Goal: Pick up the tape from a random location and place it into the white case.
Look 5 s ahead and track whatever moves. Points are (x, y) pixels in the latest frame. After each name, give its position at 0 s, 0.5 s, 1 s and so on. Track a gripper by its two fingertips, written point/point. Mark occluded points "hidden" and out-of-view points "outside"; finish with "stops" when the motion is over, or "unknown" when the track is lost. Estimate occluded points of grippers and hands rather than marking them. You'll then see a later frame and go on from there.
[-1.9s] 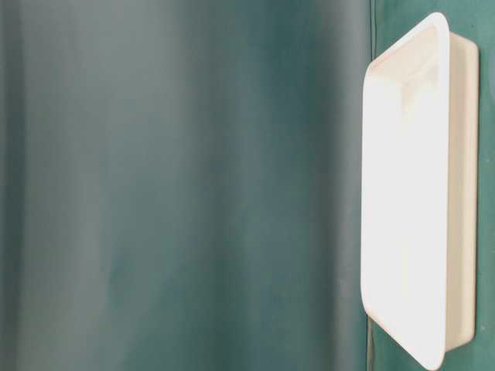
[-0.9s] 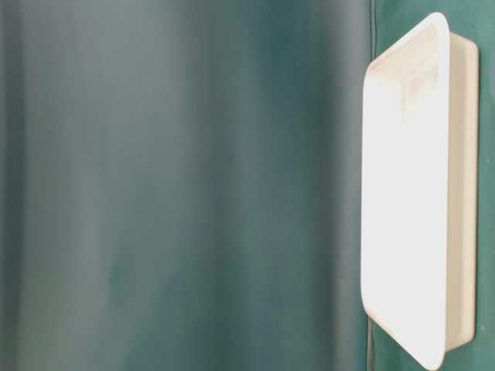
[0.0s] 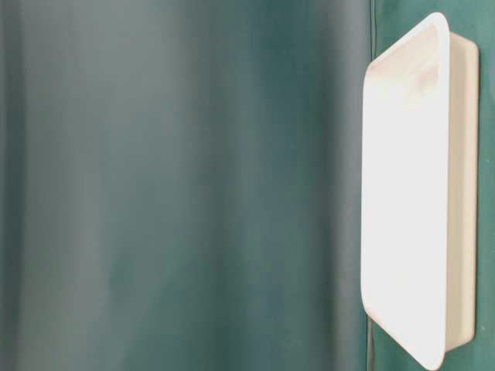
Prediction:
left gripper: outside outside (124, 352)/(116, 350) (135, 302)/(126, 299) (170, 286)/(162, 281) (246, 316)/(238, 282) (273, 330)/(264, 288) (275, 331)/(266, 289) (290, 331)/(278, 290) (360, 332)/(335, 294) (471, 350)/(454, 306)

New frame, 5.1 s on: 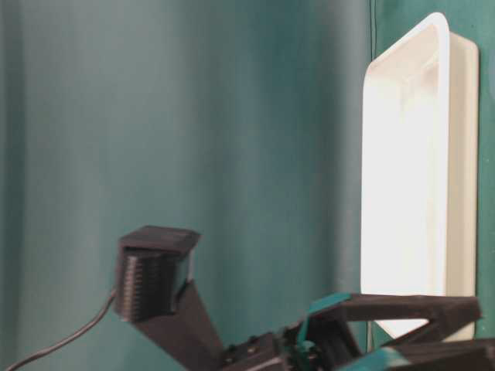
red tape roll: hidden hidden hidden hidden hidden (430, 324) (303, 320) (213, 323) (179, 323) (180, 321) (205, 298)
left gripper: (493, 353)/(480, 309) outside outside outside outside (442, 346)/(434, 331) (326, 340)/(308, 322) (227, 346)/(213, 326) (189, 347)/(176, 326) (190, 344)/(177, 323) (214, 293)/(204, 292)

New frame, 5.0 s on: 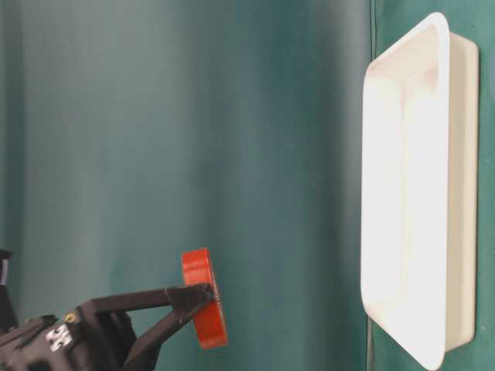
red tape roll: (205, 298) (208, 310) (218, 254) (230, 206) (235, 188) (235, 188) (235, 189) (239, 191) (260, 192) (341, 191) (385, 190)
left gripper: (213, 293)/(204, 292) (217, 298)/(209, 298) (227, 241)/(220, 242) (240, 191)/(233, 194) (247, 173)/(239, 176) (247, 173)/(239, 176) (247, 174)/(239, 176) (251, 175)/(243, 178) (272, 177)/(264, 180) (358, 176)/(349, 179) (399, 173)/(388, 176)

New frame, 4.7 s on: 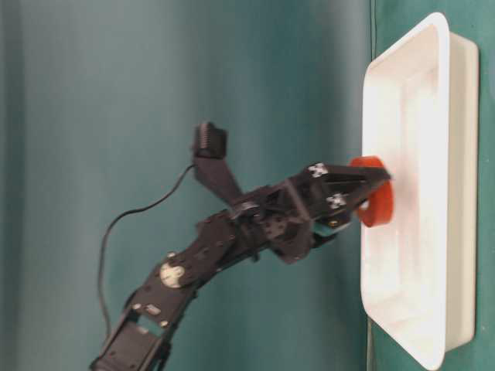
red tape roll: (372, 191) (393, 190) (413, 189) stops
left gripper: (390, 175)/(381, 179) (404, 172)/(393, 174) (418, 168)/(406, 169) (369, 166)/(356, 177) (319, 165)/(305, 185) (335, 148)/(326, 153) (285, 187)/(277, 185) (182, 283)/(175, 278) outside outside outside

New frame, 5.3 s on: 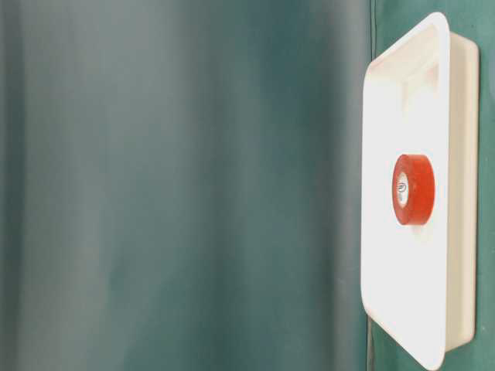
right gripper: outside outside outside outside (154, 142)/(142, 227) (226, 250)/(202, 304) (380, 261)/(326, 292) (466, 248)/(387, 274) (468, 248)/(388, 274) (470, 248)/(390, 274) (491, 247)/(407, 274)

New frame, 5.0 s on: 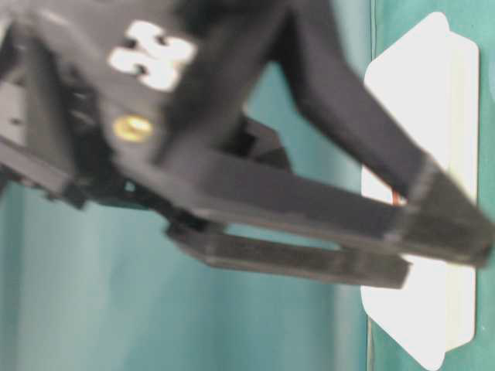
black tape roll: hidden hidden hidden hidden hidden hidden hidden (465, 225) (354, 199) (285, 184) (285, 183)
right gripper: (491, 247)/(407, 274) outside outside outside outside outside outside (473, 240)/(461, 248) (361, 221)/(346, 231) (291, 209)/(275, 221) (292, 209)/(276, 220)

